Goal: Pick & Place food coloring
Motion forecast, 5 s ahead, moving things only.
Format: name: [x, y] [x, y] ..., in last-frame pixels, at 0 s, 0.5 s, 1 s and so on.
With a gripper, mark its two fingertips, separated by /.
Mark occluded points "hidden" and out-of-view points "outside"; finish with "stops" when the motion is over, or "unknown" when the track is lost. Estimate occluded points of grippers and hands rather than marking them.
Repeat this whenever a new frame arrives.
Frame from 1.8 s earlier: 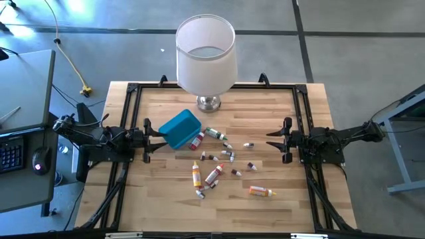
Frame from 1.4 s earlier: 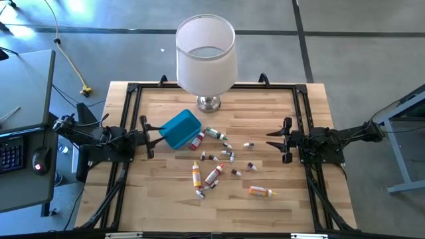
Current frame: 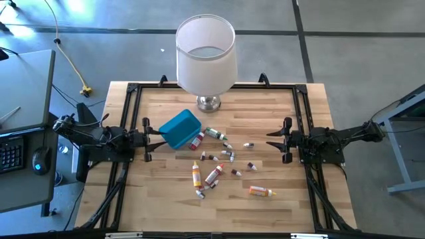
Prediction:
robot's left gripper: [168, 135]/[168, 142] [166, 140]/[165, 148] [168, 147]/[166, 154] [169, 131]/[169, 138] [185, 150]/[187, 155] [195, 171]/[200, 174] [193, 167]/[199, 169] [191, 166]/[196, 168] [193, 169]/[199, 171] [194, 169]/[199, 171] [197, 168]/[200, 169]
robot's right gripper: [267, 142]/[267, 135] [267, 142]/[267, 135] [267, 142]/[267, 135] [269, 140]/[269, 133] [271, 132]/[272, 125] [271, 130]/[272, 124] stops

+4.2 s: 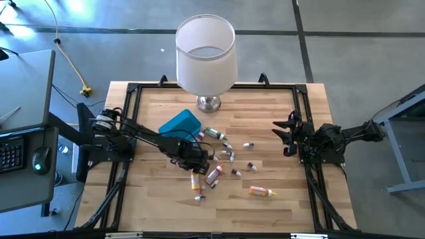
yellow food coloring bottle: [195, 178] [193, 179] [191, 179] [189, 180] [189, 179] [188, 179] [187, 179] stops
robot's left gripper: [193, 169]/[198, 171] [195, 170]/[198, 171] [199, 166]/[200, 167] [196, 161]/[197, 163] [193, 166]/[197, 171] [191, 172]/[195, 176] [192, 172]/[195, 177] [192, 171]/[196, 175] [189, 170]/[193, 174] [187, 173]/[192, 179] [187, 173]/[192, 178]

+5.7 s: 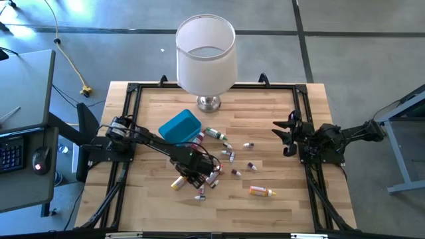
yellow food coloring bottle: [181, 180] [186, 164] hidden [172, 124] [181, 129] [180, 122] [179, 120] [182, 121] [185, 122] stops
robot's left gripper: [184, 174]/[189, 180] [192, 169]/[194, 173] [200, 125]/[203, 129] [176, 115]/[180, 117] [188, 119]/[192, 122] [192, 107]/[196, 109] [183, 109]/[187, 111] [186, 113]/[190, 115] [188, 112]/[192, 114] [183, 109]/[191, 111] [185, 108]/[194, 112]

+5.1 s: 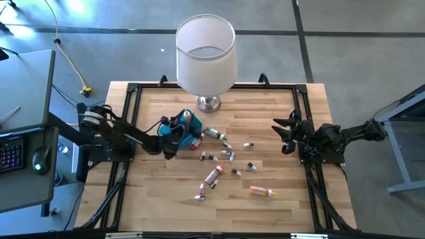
robot's left gripper: [185, 110]/[193, 114] [192, 118]/[193, 118] [193, 119]/[193, 119] [196, 125]/[196, 125] [194, 125]/[194, 125] [194, 125]/[194, 125] [194, 126]/[194, 126] [196, 125]/[196, 125] [195, 126]/[195, 126] [187, 127]/[187, 127] [187, 123]/[187, 123]

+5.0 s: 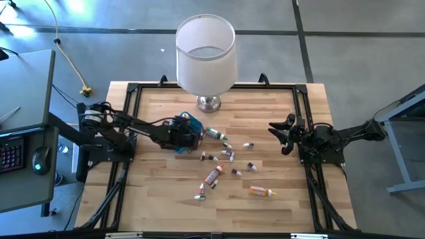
robot's left gripper: [187, 123]/[187, 123] [186, 121]/[186, 121] [187, 124]/[187, 124] [202, 137]/[202, 137] [213, 144]/[213, 144] [219, 135]/[219, 141] [224, 136]/[223, 141] [224, 133]/[222, 141] [223, 135]/[221, 142] [222, 134]/[220, 142] [223, 133]/[222, 137]
robot's right gripper: [269, 129]/[269, 124] [269, 129]/[270, 124] [269, 129]/[269, 124] [268, 130]/[269, 125] [266, 136]/[266, 130] [264, 136]/[264, 130] stops

